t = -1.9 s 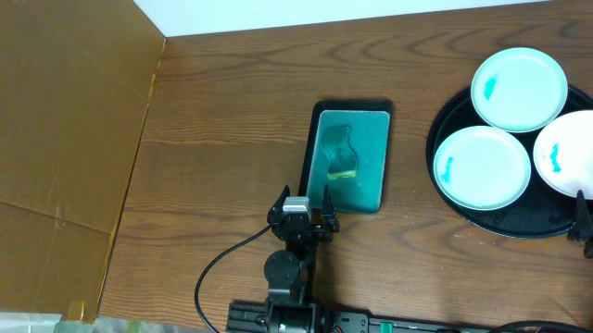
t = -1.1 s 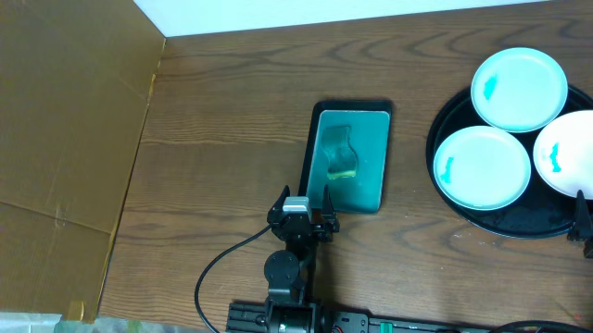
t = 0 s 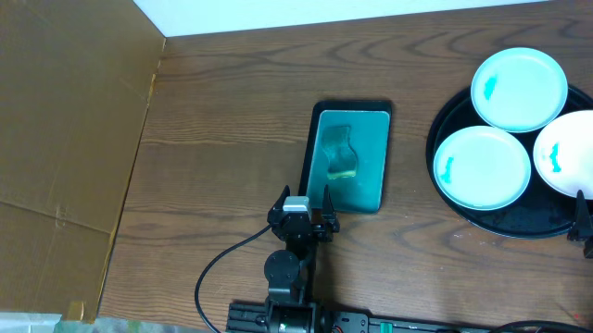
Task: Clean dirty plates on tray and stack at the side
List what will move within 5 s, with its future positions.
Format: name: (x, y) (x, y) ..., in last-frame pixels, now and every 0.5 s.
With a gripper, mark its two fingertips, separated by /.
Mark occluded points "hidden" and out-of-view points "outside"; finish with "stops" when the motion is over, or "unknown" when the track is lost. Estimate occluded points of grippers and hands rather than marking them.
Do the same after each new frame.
left gripper: (286, 186)/(327, 186) (329, 179)/(365, 208) (299, 142)/(342, 151) (321, 133)/(347, 149) (327, 138)/(350, 143) (323, 152)/(354, 147) (322, 160)/(362, 150) (324, 161)/(361, 153) (323, 160)/(359, 152) (324, 155)/(357, 147) (327, 150)/(353, 144)

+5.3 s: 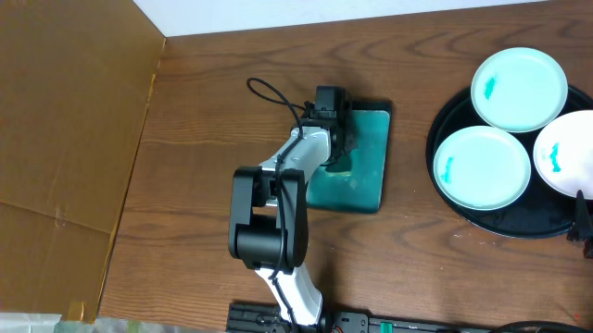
green and yellow sponge: (338, 150) (328, 137) (326, 135) (331, 143) (353, 161) (397, 145) (478, 161) stops
left gripper: (328, 151)/(351, 146) (317, 138)/(341, 134) (315, 136)/(339, 132) (319, 143)/(344, 139) (340, 159)/(364, 157) (384, 139)/(408, 144) (467, 154)/(491, 161) (454, 135)/(485, 148) (398, 131)/(427, 141) (389, 132)/(418, 142) (398, 135)/(426, 146)
right gripper: (580, 191)/(591, 191) (580, 191)/(591, 191) (580, 191)/(591, 191) (580, 191)/(591, 191) (581, 190)/(591, 190) (584, 178)/(591, 180) (575, 135)/(591, 135) (552, 123)/(574, 139) (533, 107)/(550, 117) (510, 131)/(526, 136) (510, 145)/(524, 148)

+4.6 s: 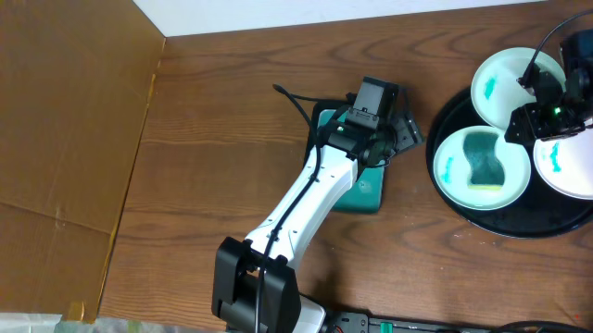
green and yellow sponge: (483, 160) (483, 160) (483, 160) (483, 160) (483, 160) (475, 157) (461, 151) (461, 135) (475, 162) stops
mint green plate: (519, 90) (519, 90) (519, 90) (519, 90) (519, 90) (521, 90) (525, 91) (535, 93) stops
white plate: (584, 154) (586, 155) (587, 155) (588, 155) (588, 155) (588, 159) (587, 165) (586, 174) stops
left gripper: (389, 132)/(418, 142) (400, 135)/(428, 147) (411, 139)/(439, 151) (429, 144)/(456, 157) (459, 153)/(484, 164) (463, 152)/(486, 162) (450, 145)/(473, 155) (449, 130)/(472, 141) (464, 156)/(487, 166) (467, 157)/(489, 168) (469, 158)/(490, 170)
right gripper: (506, 138)/(522, 142) (511, 146)/(524, 150) (515, 155)/(527, 157) (518, 160)/(528, 162) stops

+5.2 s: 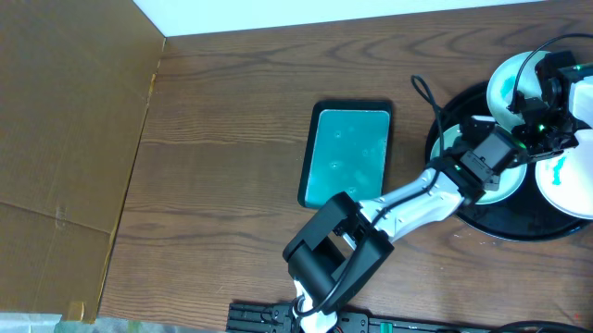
green and yellow sponge: (480, 165) (480, 167) (478, 167) (466, 154) (456, 139) (457, 156) (456, 147) (465, 161) (457, 165) (461, 145) (462, 160)
mint green plate: (478, 162) (478, 162) (477, 161) (476, 160) (477, 168) (479, 171) (478, 170) (474, 166) (468, 160) stops
white plate: (586, 174) (585, 175) (584, 178) (582, 183) (585, 176) (586, 171) (586, 172) (583, 177) (574, 183) (570, 188) (570, 188)
left gripper: (470, 158)/(491, 171) (470, 160)/(491, 173) (467, 160)/(489, 173) (455, 148)/(477, 160) (445, 134)/(467, 144) (446, 150)/(469, 160) (444, 141)/(468, 151) (453, 156)/(477, 164) (446, 161)/(468, 166) (449, 142)/(472, 148) (451, 156)/(473, 164)

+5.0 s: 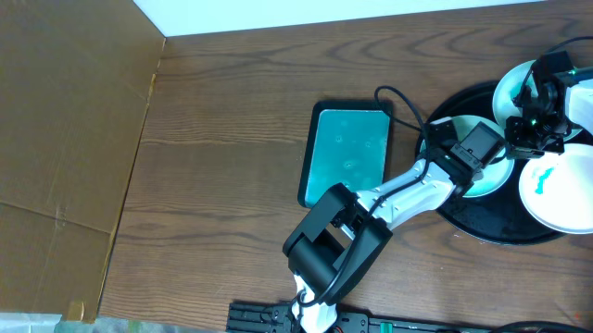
green and yellow sponge: (462, 160) (430, 142) (381, 139) (321, 148) (337, 142) (372, 133) (407, 143) (442, 153) (448, 143) (448, 132) (443, 141)
mint green plate: (467, 156) (474, 149) (482, 130) (490, 102) (487, 119) (481, 148) (477, 154) (472, 160) (469, 161) stops
mint green plate: (541, 101) (546, 103) (549, 104) (552, 104) (551, 103) (549, 103) (549, 102) (549, 102) (553, 105) stops
white plate: (570, 188) (569, 190) (568, 191) (568, 191) (568, 191) (568, 191) (568, 191) (568, 191) (563, 196) stops
left gripper: (451, 156)/(473, 164) (419, 138)/(441, 145) (369, 137)/(392, 140) (309, 147)/(333, 144) (325, 142)/(349, 140) (360, 132)/(384, 133) (396, 141)/(419, 145) (431, 149)/(454, 156) (437, 139)/(460, 146) (437, 128)/(460, 135) (432, 137)/(455, 144)
right gripper: (507, 155)/(516, 157) (511, 145)/(521, 147) (500, 133)/(510, 137) (479, 122)/(487, 128) (493, 133)/(502, 138) (516, 150)/(526, 152) (512, 157)/(522, 159) (508, 165)/(519, 166) stops

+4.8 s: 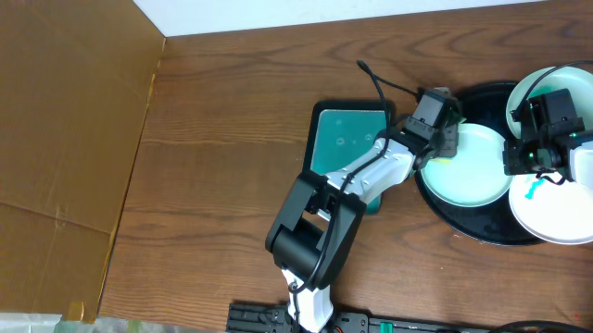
green and yellow sponge: (441, 136) (446, 149) (451, 163) (461, 172) (452, 159) (445, 131) (446, 134) (439, 149) (413, 119) (360, 124) (328, 138)
mint green plate: (467, 165) (467, 164) (467, 164) (467, 163) (464, 158) (465, 158) (466, 162) (467, 163) (466, 161) (472, 147) (485, 124)
mint green plate: (556, 109) (550, 104) (544, 99) (542, 98) (551, 105) (558, 110) (559, 110) (560, 111) (564, 116) stops
white plate: (561, 199) (565, 192) (569, 184) (570, 183) (564, 193) (560, 200) (560, 201) (559, 202) (553, 207) stops
left gripper: (430, 132)/(453, 139) (435, 145)/(458, 152) (440, 157)/(462, 166) (450, 165)/(473, 174) (441, 154)/(463, 162) (434, 127)/(456, 134) (435, 130)/(458, 138) (428, 145)/(451, 152) (402, 117)/(425, 123) (349, 122)/(372, 126) (317, 136)/(341, 139)
right gripper: (505, 167)/(515, 168) (505, 167)/(515, 168) (504, 166)/(514, 167) (504, 165)/(514, 166) (503, 165)/(513, 166) (504, 165)/(513, 166) (504, 166)/(514, 166) (504, 165)/(514, 166) (503, 165)/(513, 166) (496, 159)/(506, 163) (487, 145)/(496, 152)

